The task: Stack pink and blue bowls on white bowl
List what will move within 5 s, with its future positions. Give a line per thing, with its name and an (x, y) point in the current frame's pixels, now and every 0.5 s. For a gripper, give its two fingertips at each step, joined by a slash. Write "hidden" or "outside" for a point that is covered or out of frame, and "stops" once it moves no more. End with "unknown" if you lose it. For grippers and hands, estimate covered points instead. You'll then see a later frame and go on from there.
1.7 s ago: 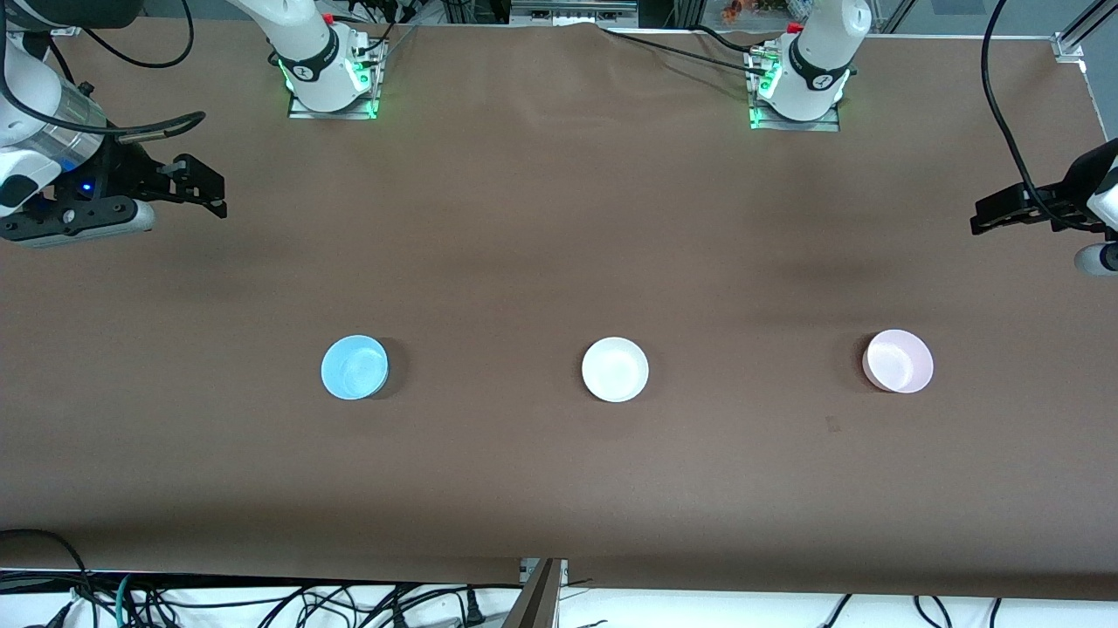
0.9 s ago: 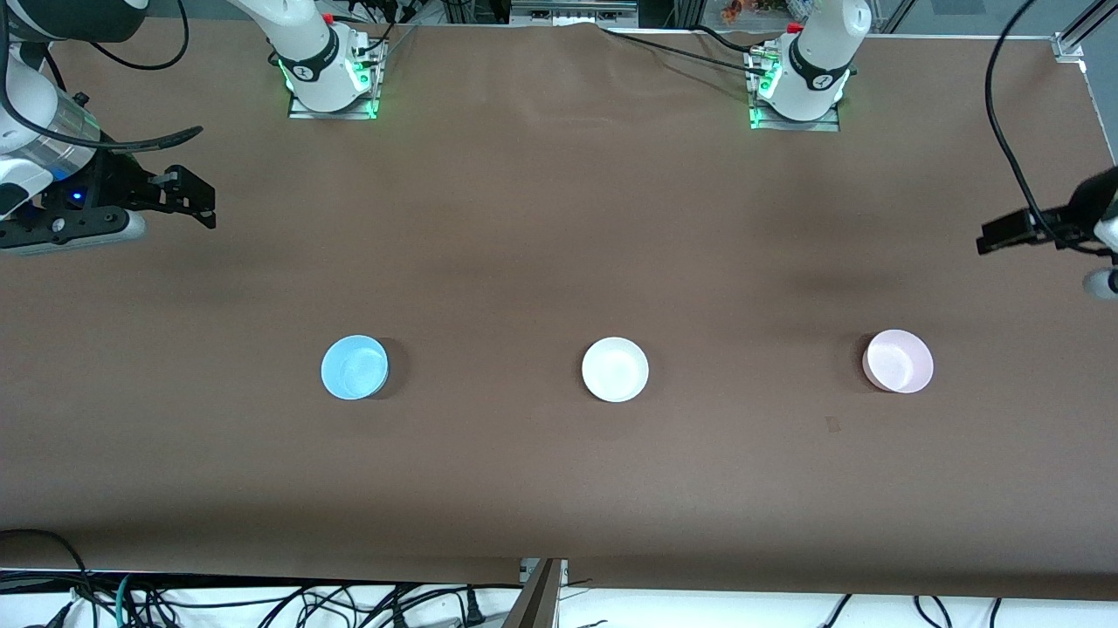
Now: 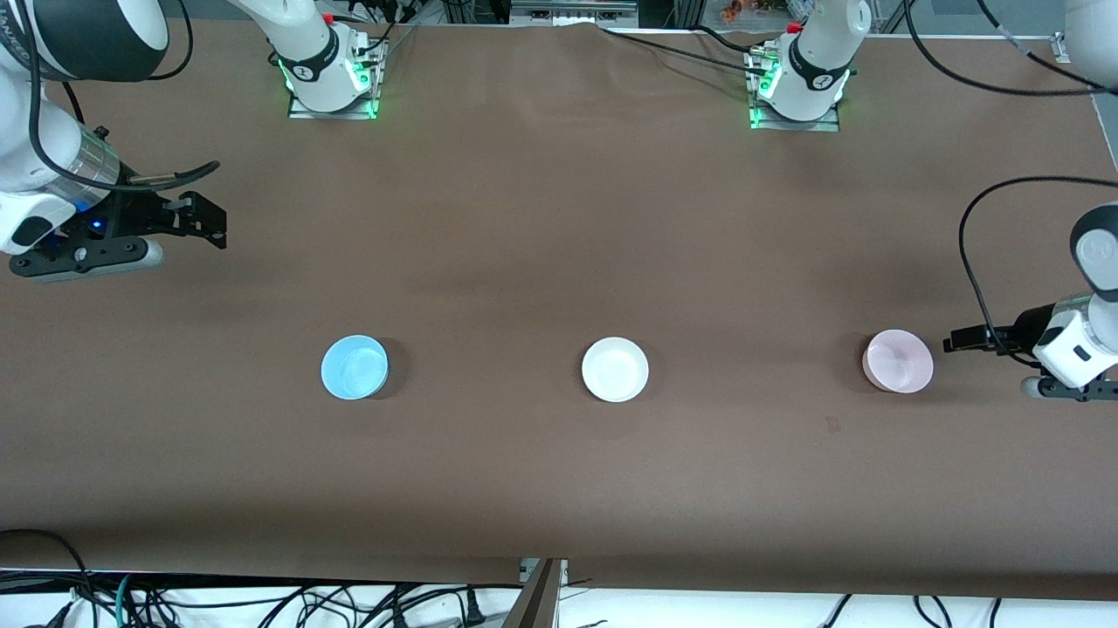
blue bowl: (355, 366) (355, 366) (355, 366) (355, 366) (355, 366) (355, 366) (355, 366) (360, 372) (377, 376) (413, 372) (445, 368)
pink bowl: (898, 361) (898, 361) (898, 361) (881, 362) (836, 364) (791, 367) (723, 374) (646, 371) (617, 360) stops
robot's left gripper: (946, 348)/(995, 351) (922, 376)/(964, 378) (915, 371)/(948, 371) (919, 365)/(934, 364) (922, 359)/(923, 359) (884, 375)/(886, 375) (744, 375)/(745, 375) (664, 376)/(666, 377) (644, 362)/(645, 363) (645, 356)/(646, 357) (642, 353)/(643, 353)
robot's right gripper: (151, 254)/(220, 245) (154, 263)/(222, 253) (172, 280)/(233, 273) (186, 283)/(247, 274) (199, 290)/(258, 281) (277, 369)/(326, 360) (308, 386)/(343, 379) (327, 383)/(338, 382) (339, 382)/(341, 382) (376, 373)/(378, 373) (411, 366)/(412, 366)

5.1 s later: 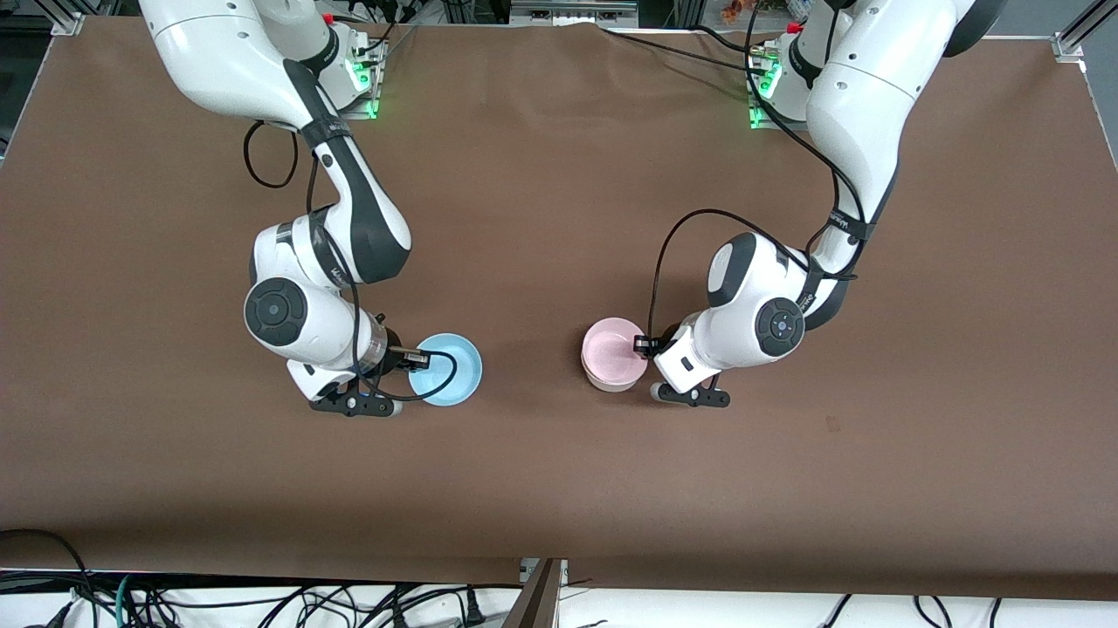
blue bowl: (445, 368) (444, 372) (444, 376) (444, 377) (460, 373) (505, 362) (571, 360) (620, 360) stops
robot's left gripper: (642, 353)/(643, 353) (645, 357)/(647, 357) (646, 359)/(647, 359) (646, 359)/(648, 360) (642, 367)/(670, 369) (815, 365)/(862, 354) (931, 265)/(995, 253) (947, 238)/(1014, 232) stops
robot's right gripper: (410, 367)/(411, 367) (408, 372)/(409, 372) (407, 373)/(408, 373) (407, 374)/(408, 374) (407, 374)/(408, 374) (456, 359)/(457, 359) (575, 348)/(576, 349) (594, 345)/(595, 346) stops

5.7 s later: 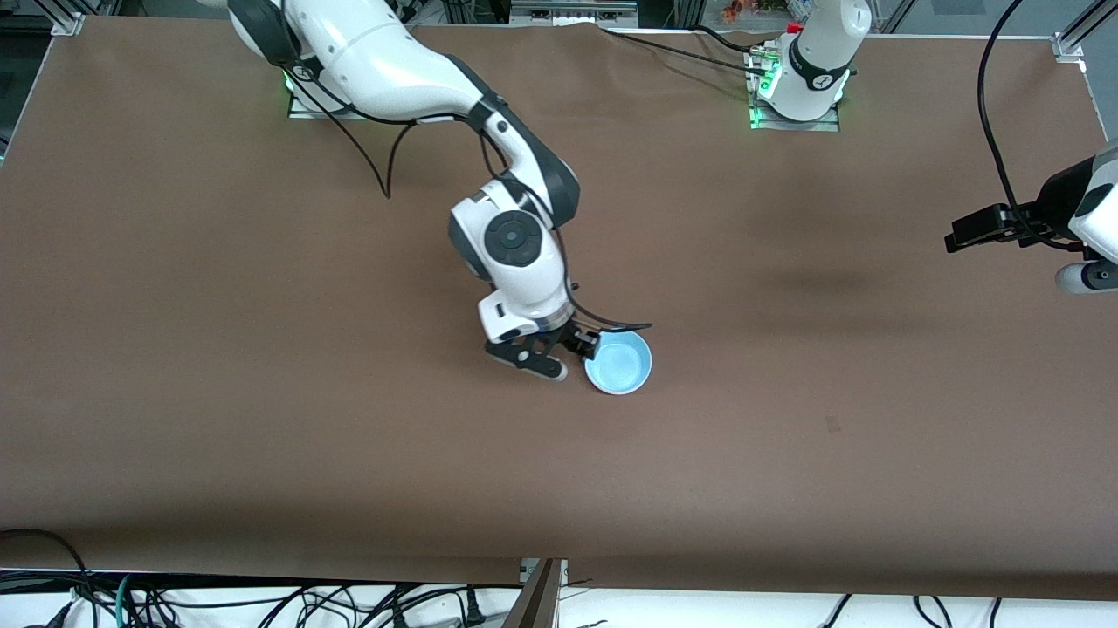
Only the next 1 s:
robot's right gripper: (551, 347)/(582, 358) (389, 341)/(446, 347) (225, 236)/(292, 234)

